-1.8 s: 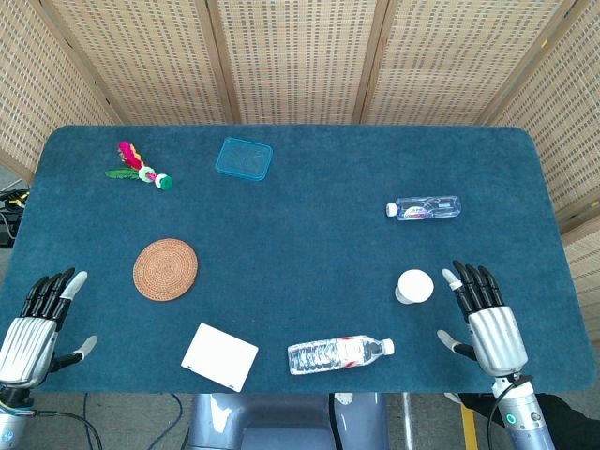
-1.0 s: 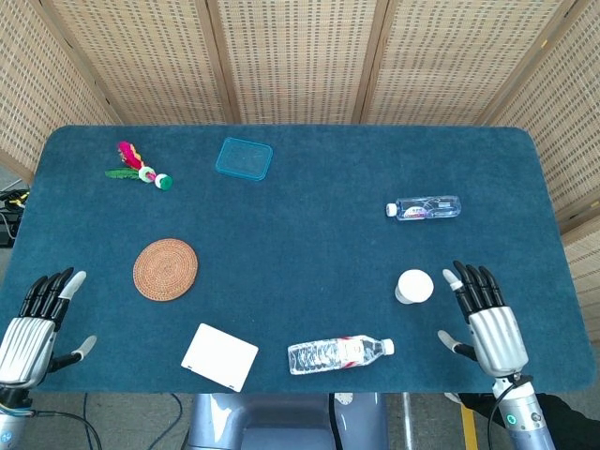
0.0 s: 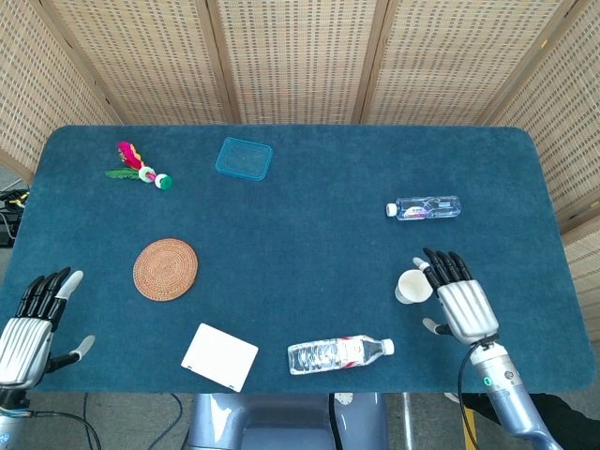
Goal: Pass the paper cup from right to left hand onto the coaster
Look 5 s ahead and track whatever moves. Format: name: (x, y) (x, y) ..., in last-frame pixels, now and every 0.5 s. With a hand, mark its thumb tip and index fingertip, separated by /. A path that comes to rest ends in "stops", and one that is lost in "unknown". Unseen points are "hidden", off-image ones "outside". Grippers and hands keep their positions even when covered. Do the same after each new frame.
white paper cup: (414, 287) (414, 287) (414, 287) (414, 292) (402, 289) (354, 277) (306, 263) (286, 253) (284, 245) (289, 242) (290, 243)
left robot hand: (93, 337)/(81, 273) (92, 337)/(80, 272) (91, 336)/(78, 271) (91, 336)/(79, 272) (92, 336)/(79, 271) (92, 335)/(78, 269) (90, 333)/(76, 267) (89, 330)/(74, 265) (91, 331)/(77, 265) (94, 331)/(81, 265) (110, 318)/(105, 252)
right robot hand: (425, 321)/(415, 260) (417, 317)/(404, 261) (418, 314)/(405, 265) (419, 312)/(408, 272) (409, 306)/(398, 269) (364, 294)/(348, 257) (317, 278)/(298, 243) (298, 267)/(279, 231) (303, 266)/(280, 217) (343, 277)/(321, 221) (393, 309)/(380, 251)

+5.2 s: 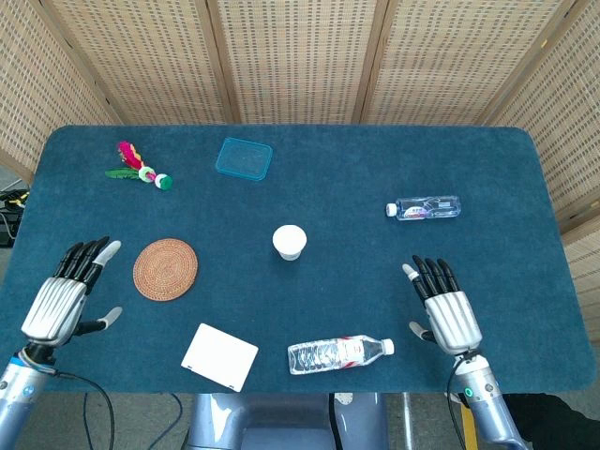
white paper cup: (290, 243) (290, 243) (290, 243) (290, 243) (290, 243) (291, 243) (287, 246) (278, 243) (241, 239) (173, 257) (135, 271)
left robot hand: (120, 309)/(119, 243) (174, 275)/(193, 211) (223, 264)/(250, 208) (253, 255)/(280, 203) (268, 260)/(297, 211) (275, 260)/(301, 218) (271, 260)/(292, 225) (261, 254)/(279, 222) (224, 249)/(241, 217) (155, 266)/(172, 237) (118, 281)/(132, 252)
right robot hand: (412, 324)/(404, 266) (433, 323)/(434, 263) (447, 315)/(455, 255) (454, 312)/(468, 251) (463, 308)/(480, 247) (465, 307)/(485, 246) (465, 306)/(485, 245) (465, 306)/(487, 245) (462, 307)/(481, 246) (455, 309)/(472, 248) (449, 311)/(463, 251)

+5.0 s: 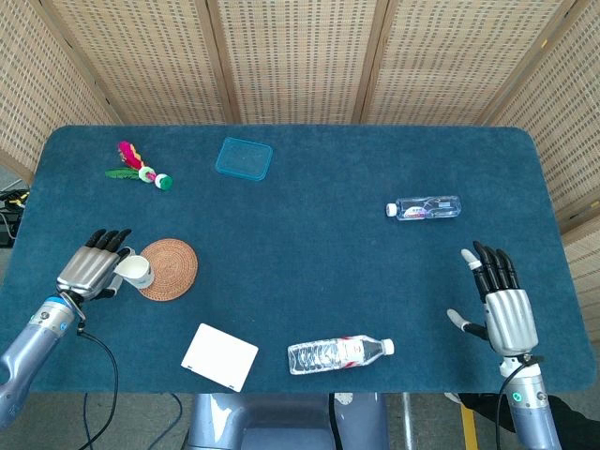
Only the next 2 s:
white paper cup: (135, 271) (150, 259) stops
left robot hand: (118, 281)/(132, 252) (134, 270)/(147, 240) (140, 280)/(156, 233) (133, 278)/(147, 227) (126, 280)/(133, 219)

